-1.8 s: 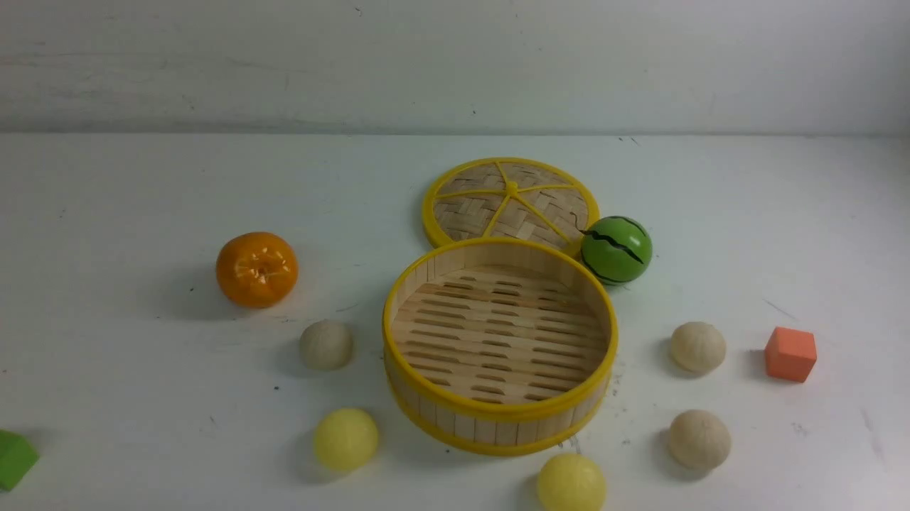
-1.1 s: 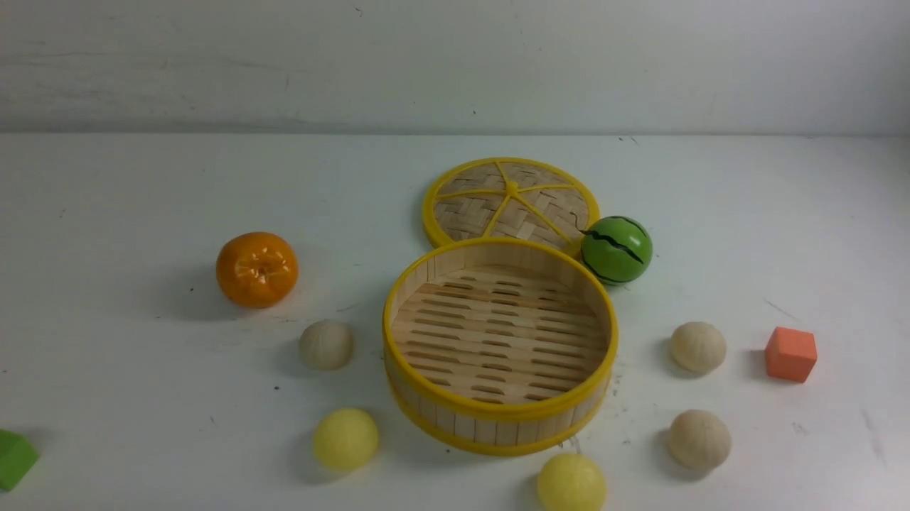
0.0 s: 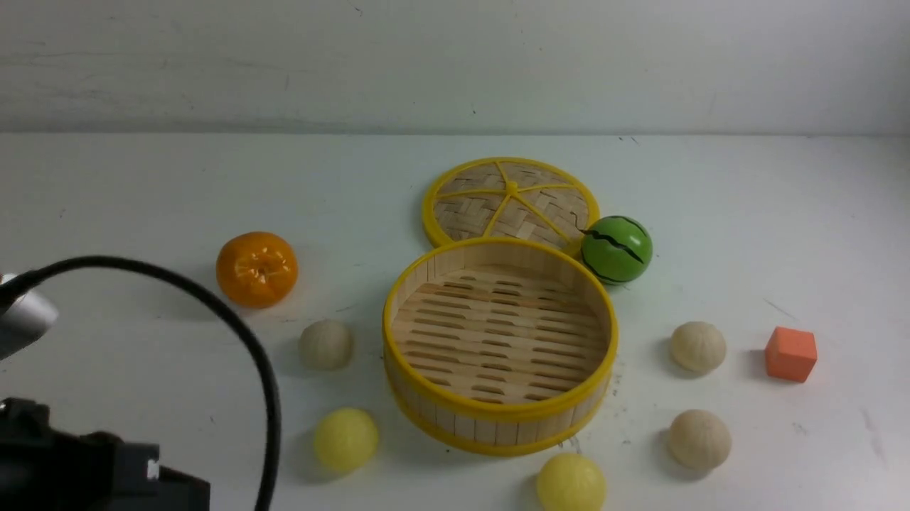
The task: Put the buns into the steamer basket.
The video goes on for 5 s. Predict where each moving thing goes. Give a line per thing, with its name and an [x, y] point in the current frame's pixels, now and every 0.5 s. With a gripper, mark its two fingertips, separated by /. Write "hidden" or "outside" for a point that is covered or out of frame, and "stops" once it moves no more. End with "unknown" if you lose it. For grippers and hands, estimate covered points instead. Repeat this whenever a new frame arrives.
yellow bun: [346, 440] [346, 440] [346, 440] [346, 440] [346, 440] [346, 440] [346, 440] [346, 442] [346, 445] [407, 384] [470, 334]
robot's left gripper: [202, 500]/[202, 500] [318, 464]/[318, 464] [351, 423]/[351, 423] [367, 428]/[367, 428] [358, 403]/[380, 411] [355, 422]/[381, 432] [353, 415]/[379, 425] [351, 409]/[378, 419] [356, 419]/[378, 428] [369, 383]/[369, 383] [496, 326]/[496, 326]

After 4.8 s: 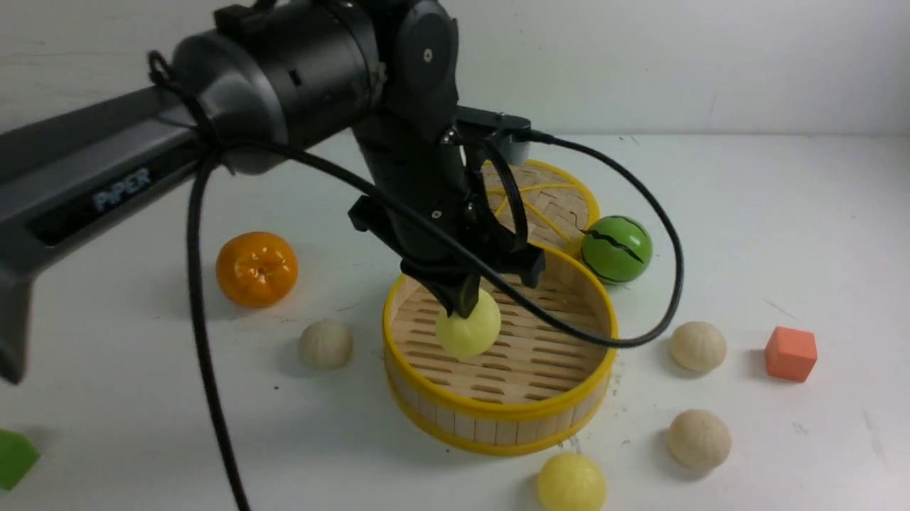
yellow bun: [468, 322] [474, 351] [477, 360] stops
white bun: [326, 345] [326, 345] [326, 345] [326, 345] [326, 345] [324, 350] [357, 338] [445, 297] [444, 304] stops
robot's left gripper: [477, 302]/[477, 302] [490, 348]/[497, 351] [438, 238]/[489, 252] [341, 317]/[343, 317] [332, 309]/[363, 315] [334, 322]/[360, 327] [341, 314]/[341, 314] [467, 273]/[469, 274] [427, 248]/[480, 260] [275, 139]/[275, 139] [124, 410]/[124, 410]

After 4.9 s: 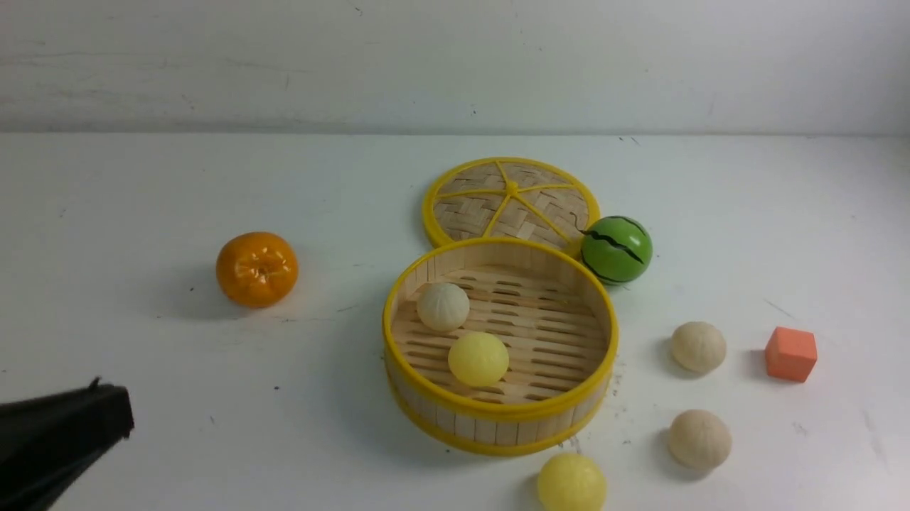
yellow bun: [570, 485] [570, 485] [570, 485] [570, 485] [570, 485] [571, 486] [573, 488] [574, 488] [574, 487] [570, 462] [559, 399]
robot's left gripper: [118, 389]/[118, 389] [102, 475]/[102, 475] outside outside stops
robot's right gripper: outside outside outside [794, 434]/[805, 434] [596, 475]/[609, 470] [548, 462]/[578, 453] [563, 474]/[592, 465] [566, 469]/[595, 460] [551, 481]/[579, 471] [555, 481]/[579, 472] [585, 477]/[587, 476]

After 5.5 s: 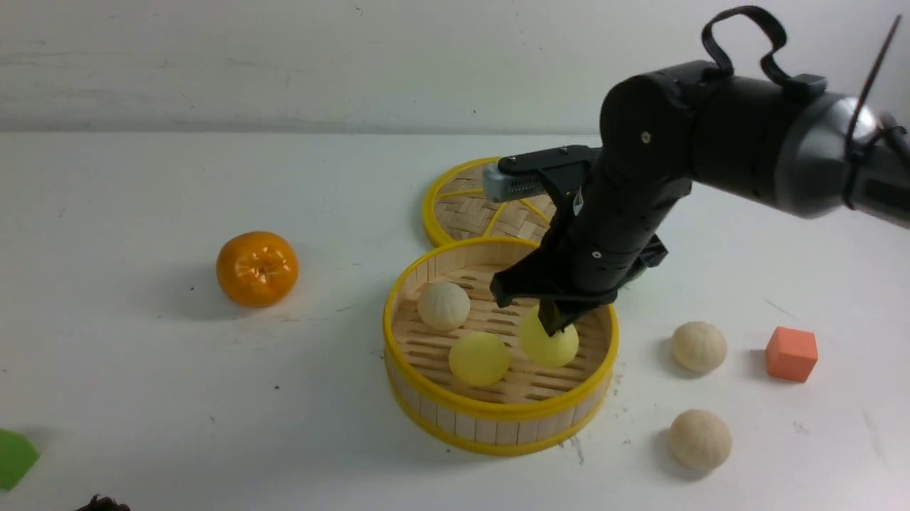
yellow bun: [547, 336] [540, 363] stops
white bun: [698, 440] [698, 440] [698, 440] [698, 440] [699, 441] [700, 442] [661, 363] [621, 313] [598, 320] [576, 326] [576, 326]
robot's right gripper: [543, 326]/[546, 326] [525, 358]/[549, 351] [636, 297]/[693, 282] [703, 413]/[734, 413] [683, 419]/[715, 420] [688, 433]/[714, 433] [707, 402]/[709, 402] [585, 288]/[588, 288] [556, 306]/[597, 304] [683, 300]/[725, 296] [682, 332]/[711, 332]

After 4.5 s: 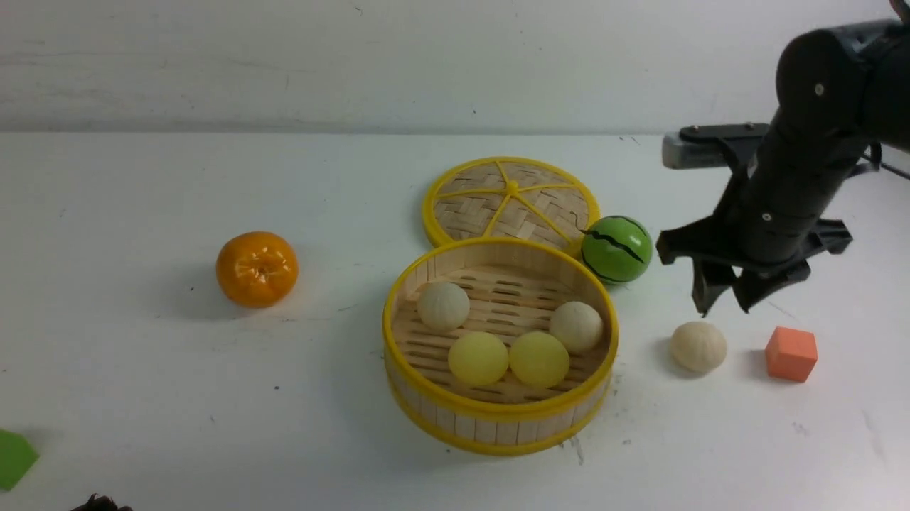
white bun: [697, 346] [697, 346] [698, 347] [698, 349] [695, 349] [599, 278] [527, 306] [514, 319] stops
robot's right gripper: [683, 300]/[725, 296] [682, 332]/[711, 332] [682, 330]/[710, 329] [688, 333]/[716, 333] [686, 340]/[695, 340] [642, 268]/[644, 268] [509, 295]/[516, 294] [510, 264]/[560, 260] [684, 286]/[684, 286] [828, 282]/[828, 282] outside

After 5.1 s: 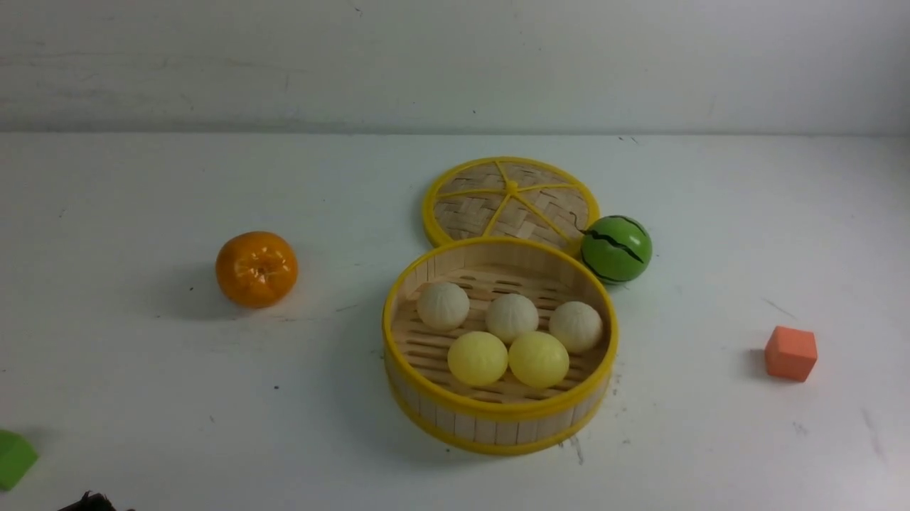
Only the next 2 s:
robot's left gripper: [111, 510]/outside outside [105, 502]/outside outside outside

